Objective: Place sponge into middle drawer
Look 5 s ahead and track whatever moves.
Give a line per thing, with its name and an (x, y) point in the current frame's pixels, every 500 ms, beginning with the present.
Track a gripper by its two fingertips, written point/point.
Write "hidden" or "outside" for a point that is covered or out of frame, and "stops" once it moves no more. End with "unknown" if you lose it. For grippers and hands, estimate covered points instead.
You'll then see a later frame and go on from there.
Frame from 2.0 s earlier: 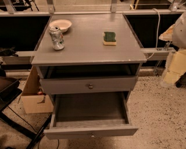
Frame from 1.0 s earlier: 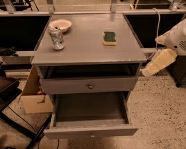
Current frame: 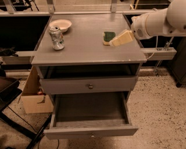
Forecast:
green and yellow sponge: (110, 38) (110, 38) (110, 38) (110, 38) (110, 38) (109, 38) (107, 38) (105, 39) (105, 39) (115, 37) (125, 35)
robot gripper: (110, 44)/(132, 19) (110, 42)/(132, 18) (106, 43)/(128, 21) (104, 46)/(125, 27) (101, 47)/(121, 31) (99, 45)/(118, 32) (97, 45)/(114, 35) (98, 43)/(111, 35) (99, 42)/(110, 35) (109, 42)/(121, 32) (118, 41)/(132, 29)

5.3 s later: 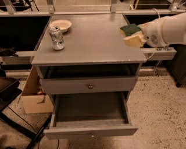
green and yellow sponge: (132, 33) (138, 55) (141, 72) (136, 79) (131, 85) (123, 93) (114, 101) (107, 105) (102, 109) (103, 110) (102, 111)
robot gripper: (125, 41)/(139, 27) (133, 62)/(144, 47) (137, 79)/(146, 65) (132, 85)/(140, 72) (127, 92)/(134, 79) (121, 100)/(127, 87) (112, 107)/(118, 95) (105, 111)/(110, 99) (100, 114)/(105, 103) (101, 116)/(105, 104) (100, 117)/(105, 105)

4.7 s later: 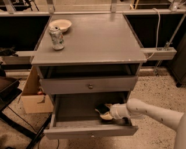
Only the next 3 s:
green and yellow sponge: (103, 110) (102, 112) (101, 114) (104, 117) stops
robot gripper: (101, 116)/(105, 105) (100, 118)/(105, 106) (99, 120)/(104, 107) (100, 123)/(106, 103) (101, 123)/(109, 101) (115, 124)/(120, 100) (135, 127)/(136, 99)

